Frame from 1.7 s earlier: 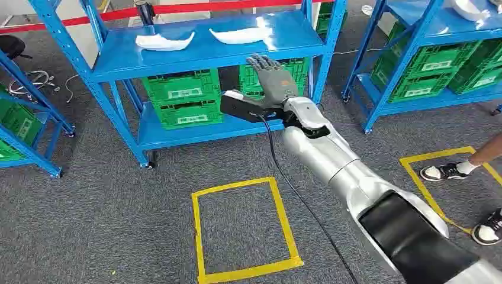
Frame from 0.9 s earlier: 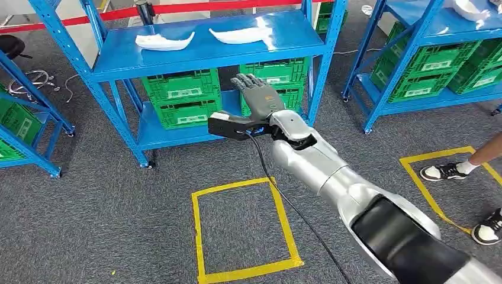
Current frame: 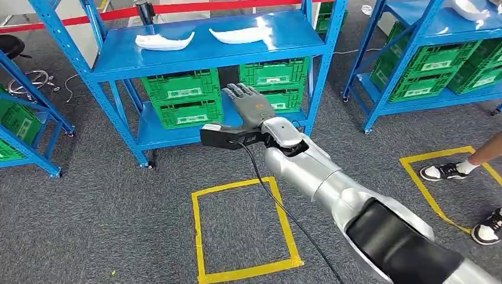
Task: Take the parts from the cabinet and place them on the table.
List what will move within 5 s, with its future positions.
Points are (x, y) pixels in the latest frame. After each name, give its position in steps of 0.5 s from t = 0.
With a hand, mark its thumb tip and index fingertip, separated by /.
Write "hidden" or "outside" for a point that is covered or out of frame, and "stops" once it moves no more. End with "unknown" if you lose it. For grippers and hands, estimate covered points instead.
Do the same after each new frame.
white curved plastic part: (242, 35) (242, 35) (242, 35) (245, 35) (241, 41) (244, 50) (244, 63) (251, 80) (265, 101) (277, 123) (284, 144)
right robot hand: (213, 125)/(224, 89) (212, 123)/(223, 88) (211, 121)/(222, 86) (210, 117)/(221, 82) (230, 129)/(241, 94) (250, 126)/(262, 90) (251, 125)/(263, 87) (239, 139)/(249, 101) (240, 152)/(249, 115) (248, 161)/(257, 124) (258, 166)/(267, 129)

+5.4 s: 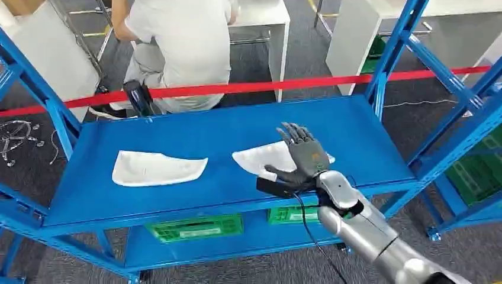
white curved plastic part: (283, 158) (291, 161) (289, 162) (288, 162) (288, 161) (289, 153) (289, 133) (289, 114) (289, 105) stops
right robot hand: (266, 166)/(278, 129) (271, 173)/(280, 132) (277, 180)/(283, 140) (291, 183)/(291, 156) (303, 182)/(300, 170) (304, 177)/(303, 164) (302, 163)/(308, 149) (301, 150)/(313, 133) (300, 149)/(318, 130) (300, 161)/(321, 142) (303, 159)/(323, 139)

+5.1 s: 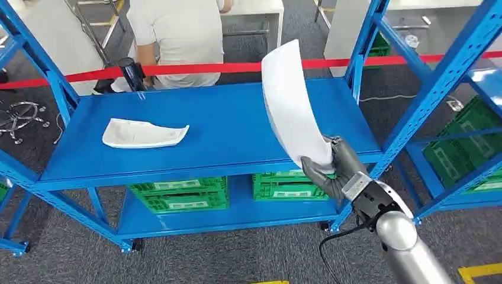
white curved plastic part: (292, 107) (289, 111) (289, 124) (307, 107) (319, 116) (339, 116) (321, 106) (306, 111) (296, 117) stops
right robot hand: (304, 158)/(324, 139) (301, 163)/(321, 142) (301, 173)/(322, 155) (310, 157)/(336, 144) (321, 166)/(347, 152) (340, 165)/(367, 151) (326, 156)/(350, 139) (314, 160)/(336, 142) (306, 167)/(327, 148) (305, 168)/(328, 150) (305, 169)/(329, 152)

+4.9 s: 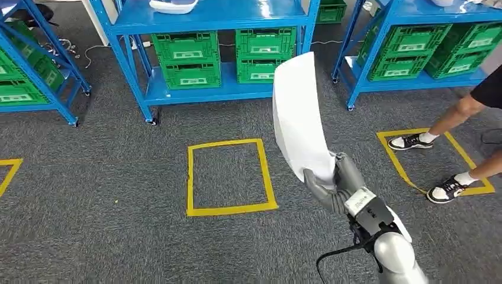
white curved plastic part: (301, 119) (296, 113) (300, 113) (312, 121) (312, 112) (311, 104) (299, 108) (306, 110) (298, 114) (290, 118) (283, 123)
right robot hand: (306, 170)/(330, 154) (304, 165)/(327, 147) (306, 165)/(331, 148) (315, 176)/(343, 161) (314, 168)/(343, 153) (314, 160)/(342, 144) (305, 162)/(331, 143) (310, 163)/(336, 147) (303, 165)/(329, 149) (297, 168)/(322, 151) (291, 171)/(315, 155)

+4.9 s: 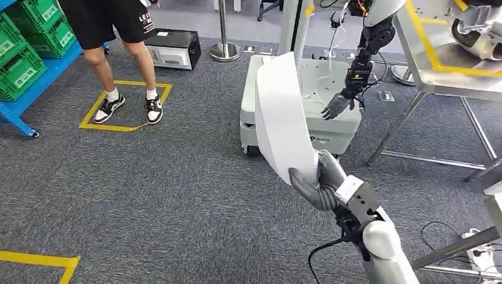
white curved plastic part: (284, 121) (281, 128) (283, 120) (296, 123) (296, 119) (288, 112) (280, 107) (286, 114) (292, 120) (293, 113) (296, 102)
right robot hand: (292, 169)/(316, 153) (290, 175)/(313, 159) (291, 168)/(314, 151) (302, 171)/(327, 155) (302, 168)/(328, 153) (295, 162)/(320, 145) (288, 157)/(312, 139) (292, 164)/(317, 147) (298, 172)/(323, 155) (300, 164)/(325, 147) (300, 154)/(327, 138)

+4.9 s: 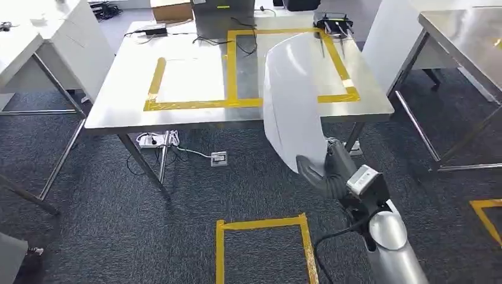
white curved plastic part: (293, 106) (305, 85) (311, 81) (312, 87) (310, 94) (296, 87) (260, 60) (245, 51) (261, 69) (276, 88) (275, 135)
right robot hand: (299, 157)/(325, 141) (306, 142)/(335, 127) (311, 139)/(341, 125) (313, 144)/(341, 130) (312, 150)/(339, 135) (300, 138)/(324, 122) (270, 100)/(288, 83) (255, 79)/(269, 62) (262, 85)/(275, 67) (268, 90)/(281, 72) (263, 64)/(281, 47)

